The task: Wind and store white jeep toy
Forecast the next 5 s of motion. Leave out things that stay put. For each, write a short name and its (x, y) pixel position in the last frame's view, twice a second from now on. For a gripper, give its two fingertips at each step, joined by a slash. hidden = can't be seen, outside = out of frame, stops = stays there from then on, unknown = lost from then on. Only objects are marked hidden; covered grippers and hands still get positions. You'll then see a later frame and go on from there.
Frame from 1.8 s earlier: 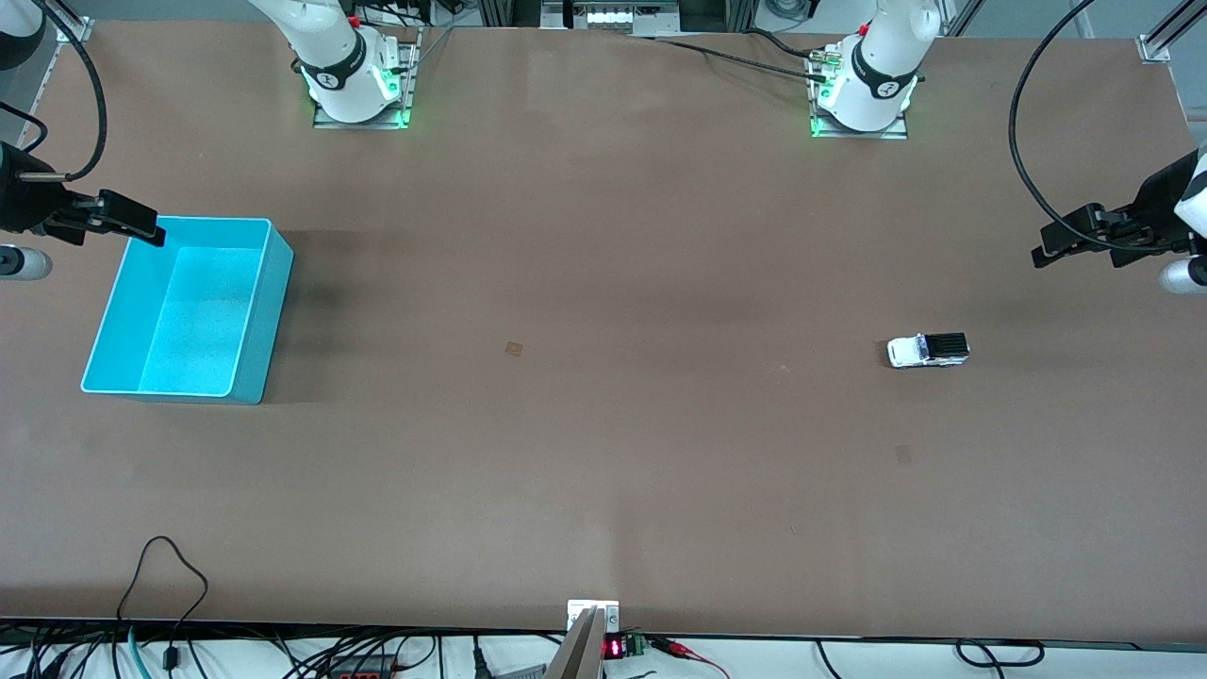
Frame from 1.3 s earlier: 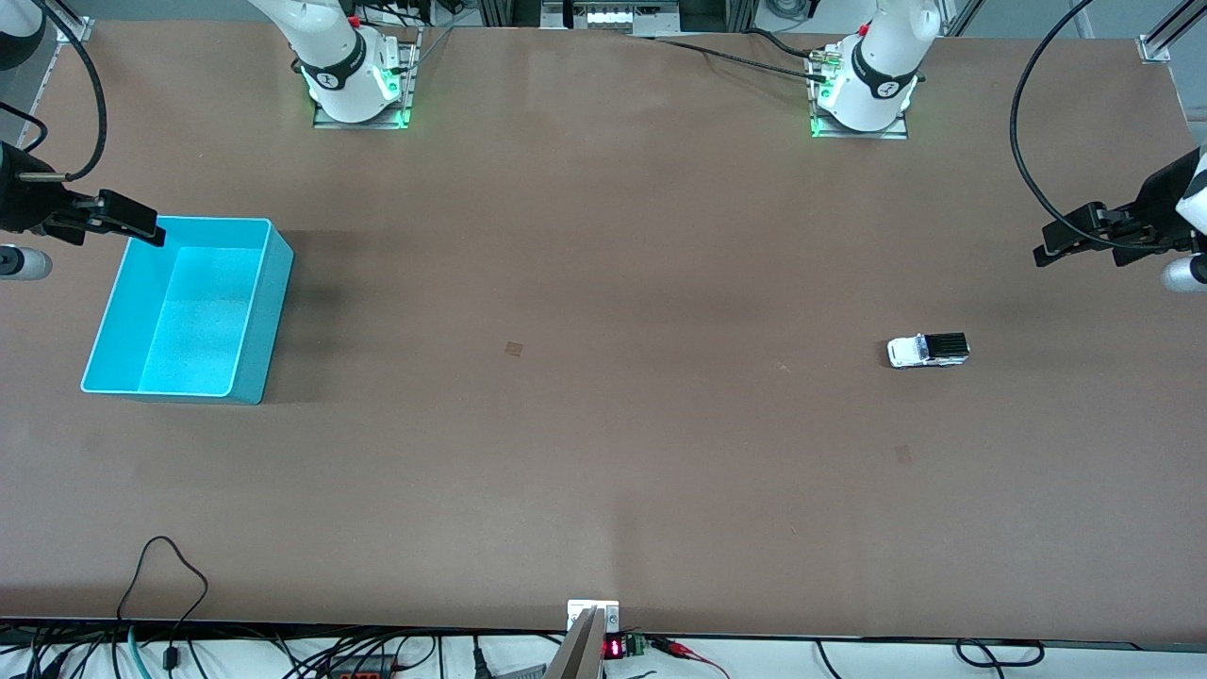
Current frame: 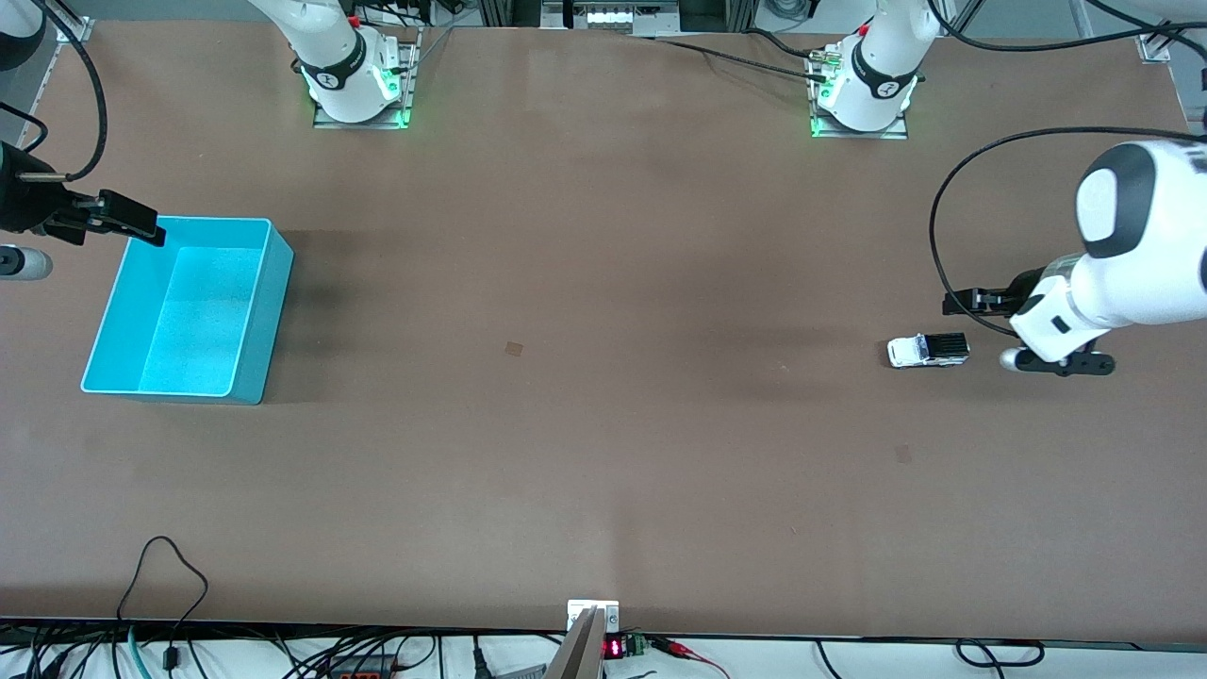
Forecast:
robot's left gripper: (947, 308)/(1003, 310) (942, 299)/(994, 319) (942, 306)/(975, 349) (946, 314)/(962, 361) (937, 320)/(950, 368) (940, 323)/(952, 370) (936, 321)/(947, 367) (935, 319)/(946, 366) (936, 321)/(943, 363) (932, 332)/(936, 359) (935, 332)/(937, 358)

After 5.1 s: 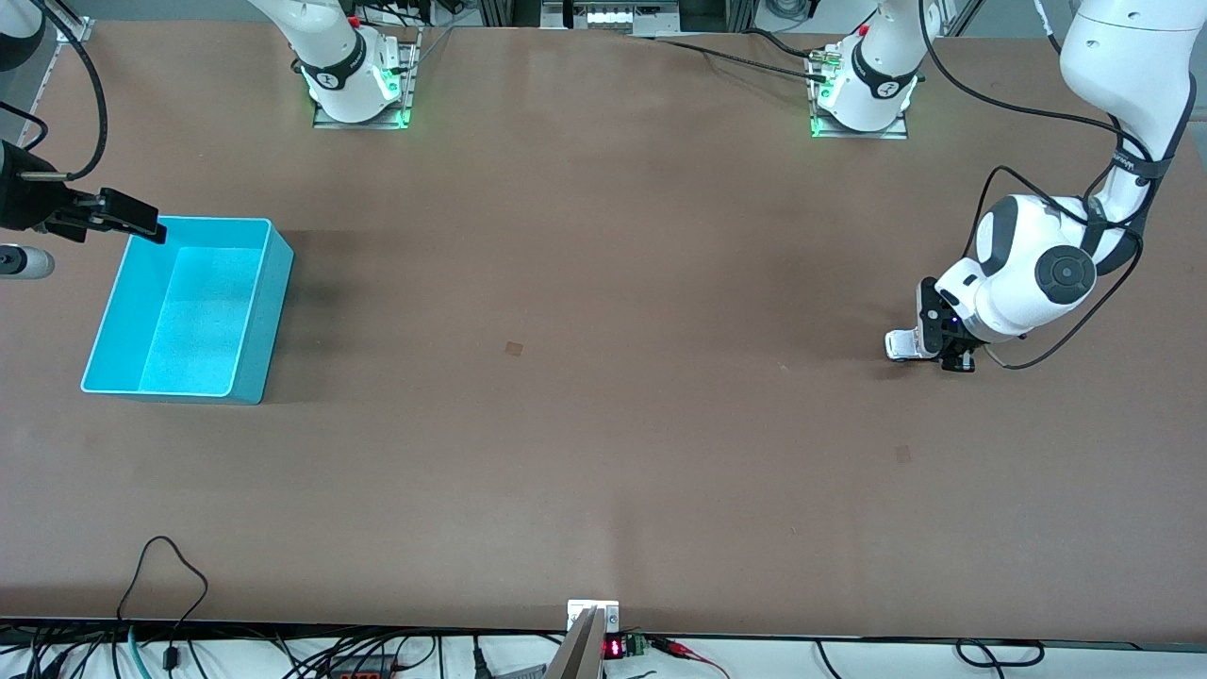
white toy jeep with black roof: (926, 343) (924, 340) (920, 339) (916, 338) (915, 338) (918, 338) (930, 338) (946, 338) (964, 336) (981, 336) (998, 336)
robot's left gripper: (935, 331)/(937, 357) (934, 326)/(936, 352) (928, 322)/(931, 348) (924, 323)/(927, 349) (923, 326)/(925, 351) (925, 326)/(926, 351) (939, 325)/(942, 351) (957, 324)/(960, 350) (973, 323)/(977, 349) (992, 323)/(996, 348) (1008, 322)/(1012, 348)

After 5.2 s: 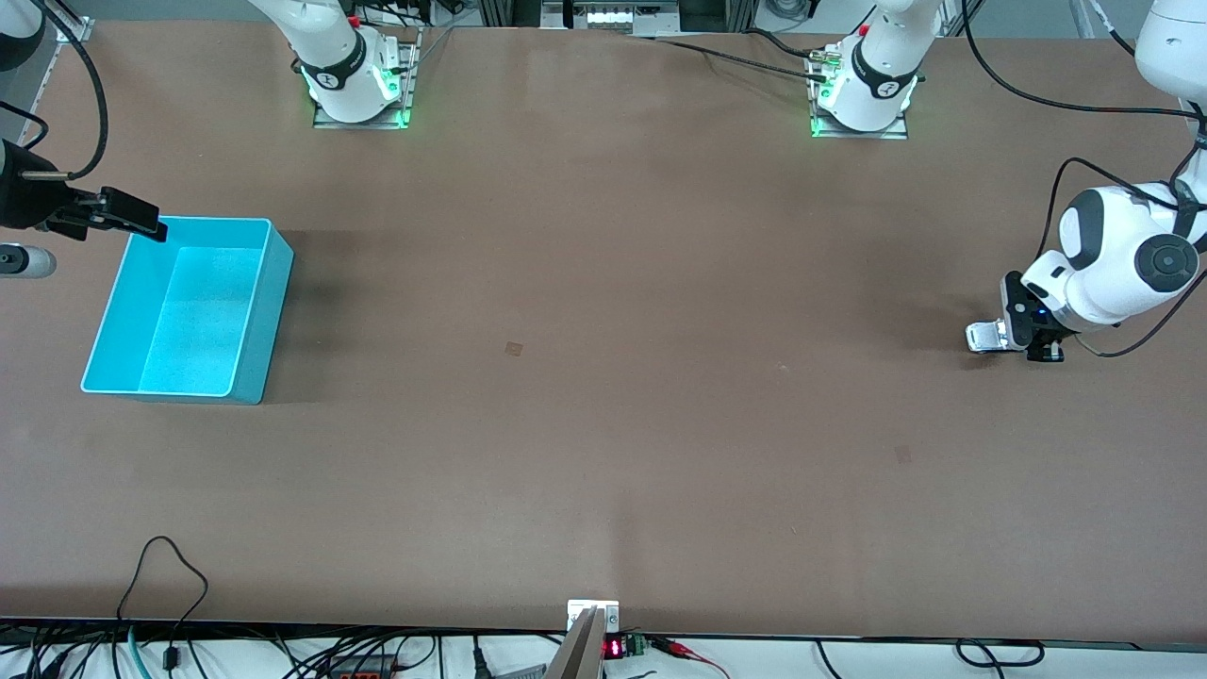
white toy jeep with black roof: (1005, 336) (1007, 336) (959, 337) (888, 339) (794, 343) (697, 347) (601, 350) (525, 352) (458, 354) (444, 355) (441, 355)
robot's left gripper: (1015, 322)/(1019, 348) (1011, 320)/(1015, 351) (1006, 315)/(1009, 364) (1022, 298)/(1027, 350) (1014, 303)/(1024, 357) (1000, 311)/(1010, 368) (991, 312)/(1007, 370) (963, 319)/(1000, 373) (942, 332)/(1002, 365) (987, 333)/(1052, 342) (1026, 319)/(1097, 317)
robot's right gripper: (88, 233)/(160, 235) (88, 233)/(160, 234) (88, 233)/(161, 234) (88, 233)/(161, 234) (88, 233)/(161, 234) (88, 233)/(161, 234) (88, 233)/(161, 234) (89, 235)/(161, 237) (94, 244)/(166, 245) (118, 261)/(186, 263) (162, 285)/(225, 286)

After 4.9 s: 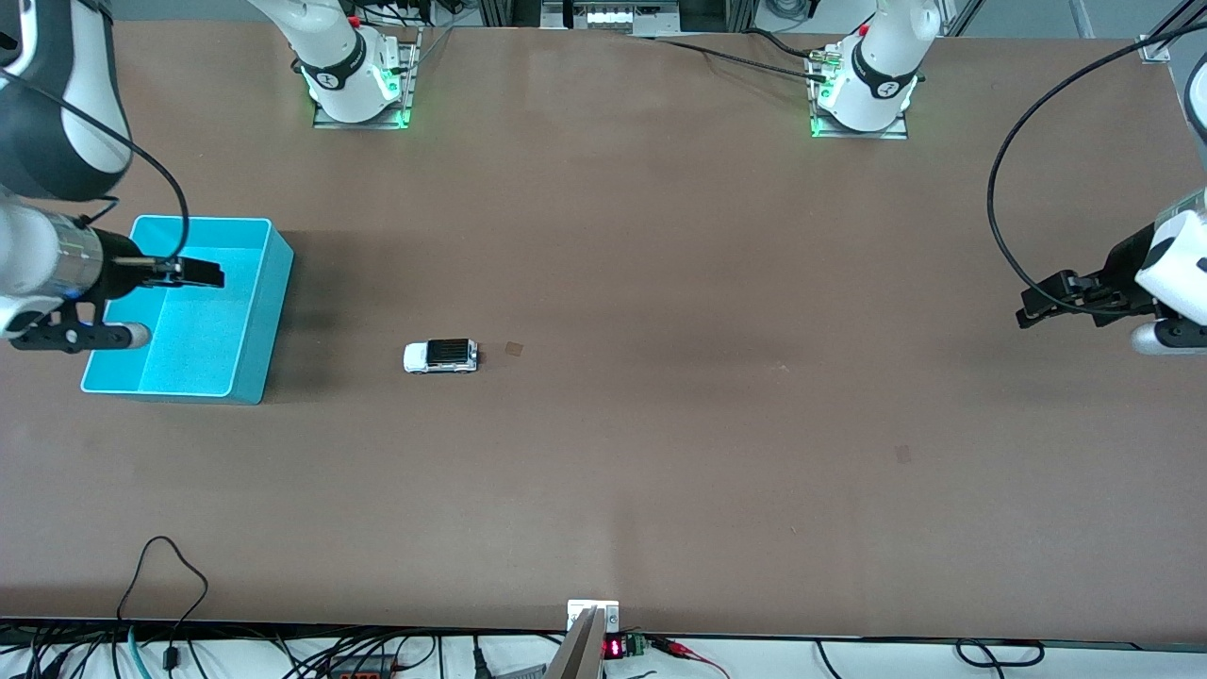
robot's left gripper: (1022, 321)/(1091, 319) (1041, 300)/(1114, 298) (1052, 281)/(1126, 278) stops
robot's right gripper: (154, 280)/(218, 280) (205, 286)/(263, 307) (317, 300)/(355, 342) (358, 296)/(376, 347) (398, 312)/(399, 364) (420, 318)/(421, 369) (427, 323)/(428, 373) (433, 324)/(435, 373) (442, 330)/(444, 377) (446, 335)/(449, 374) (446, 343)/(451, 369)

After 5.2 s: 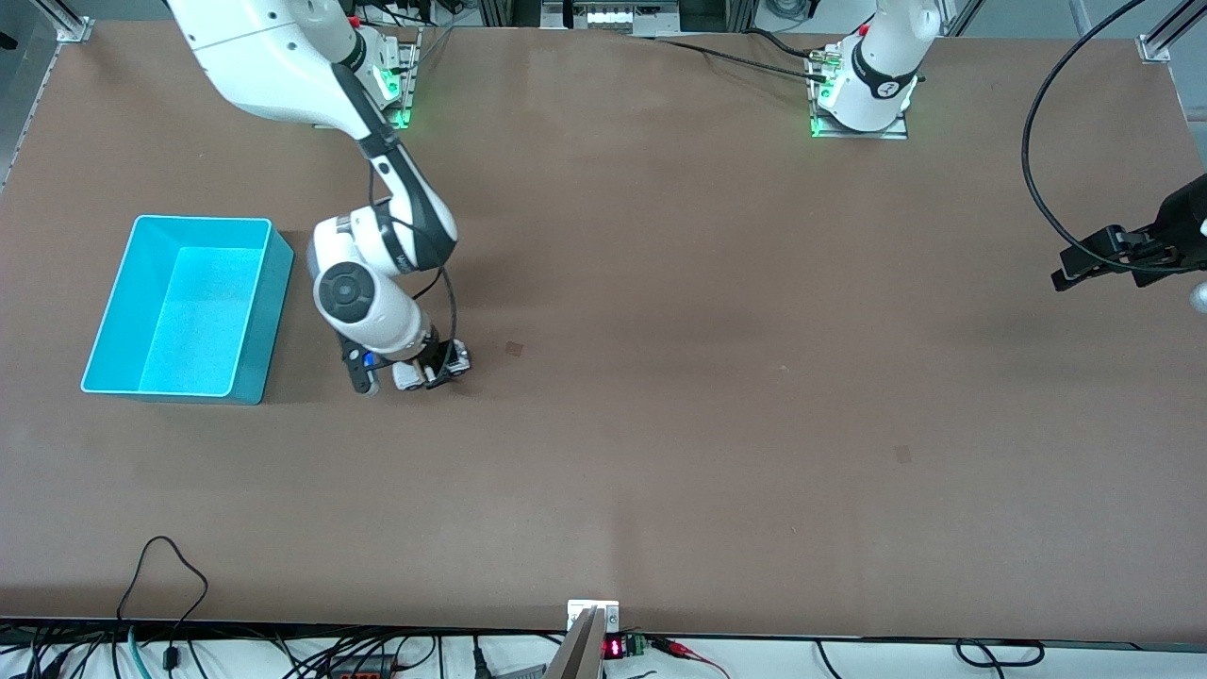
white toy jeep with black roof: (432, 364) (350, 358) (248, 315) (212, 305) (188, 302) (198, 315) (210, 326) (215, 324) stops
robot's right gripper: (434, 348)/(443, 373) (351, 340)/(369, 361) (236, 293)/(262, 306) (174, 270)/(203, 277) (170, 282)/(199, 287) (180, 306)/(207, 309) (198, 313)/(224, 316) (203, 312)/(229, 314) (203, 307)/(229, 307) (206, 307)/(236, 306) (198, 308)/(245, 306)

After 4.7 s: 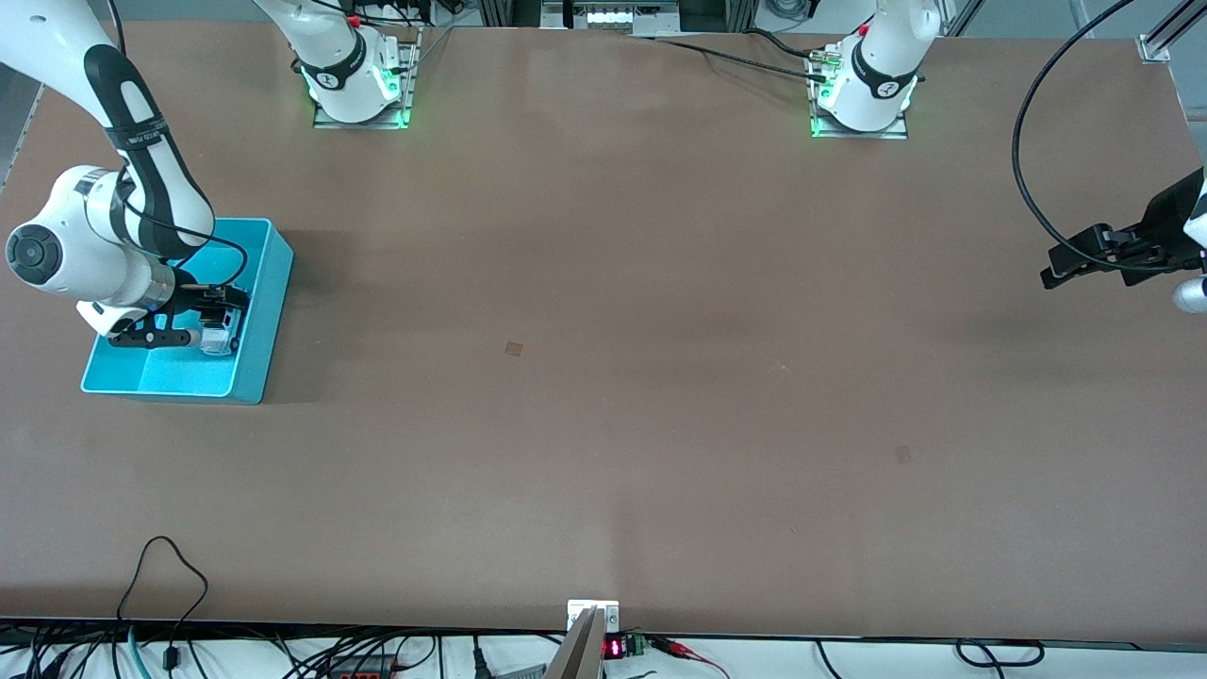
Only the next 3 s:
robot's right gripper: (203, 306)/(242, 305) (192, 312)/(240, 310) (133, 312)/(191, 310) (57, 293)/(130, 290) (7, 268)/(91, 263) (18, 259)/(100, 253) (42, 272)/(120, 264)

